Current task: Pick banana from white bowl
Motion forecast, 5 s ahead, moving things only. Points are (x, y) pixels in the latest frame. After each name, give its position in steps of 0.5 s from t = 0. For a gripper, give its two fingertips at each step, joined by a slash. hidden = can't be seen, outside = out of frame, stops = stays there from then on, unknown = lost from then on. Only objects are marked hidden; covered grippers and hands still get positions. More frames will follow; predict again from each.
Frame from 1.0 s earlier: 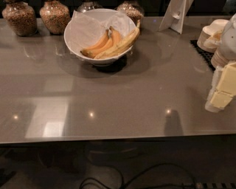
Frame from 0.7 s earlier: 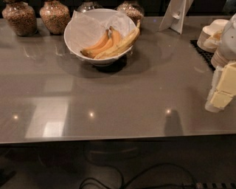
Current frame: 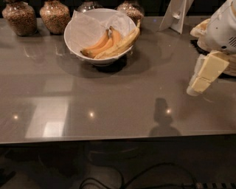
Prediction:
robot gripper with yellow fingers: (192, 92)/(191, 33) (170, 70)/(171, 15) (162, 62)/(163, 8) (157, 59)/(157, 6) (147, 52)/(144, 3) (136, 46)/(132, 3) (129, 43)/(125, 15) (126, 43)/(122, 26) (128, 48)/(123, 30) (129, 48)/(124, 32) (129, 47)/(125, 34)

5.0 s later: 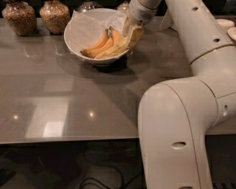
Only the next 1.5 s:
long yellow banana: (121, 45) (121, 43) (123, 40) (130, 31)
robot gripper with yellow fingers: (129, 47)/(125, 34) (129, 43)/(124, 31) (132, 37)/(125, 26) (139, 30)/(131, 17)

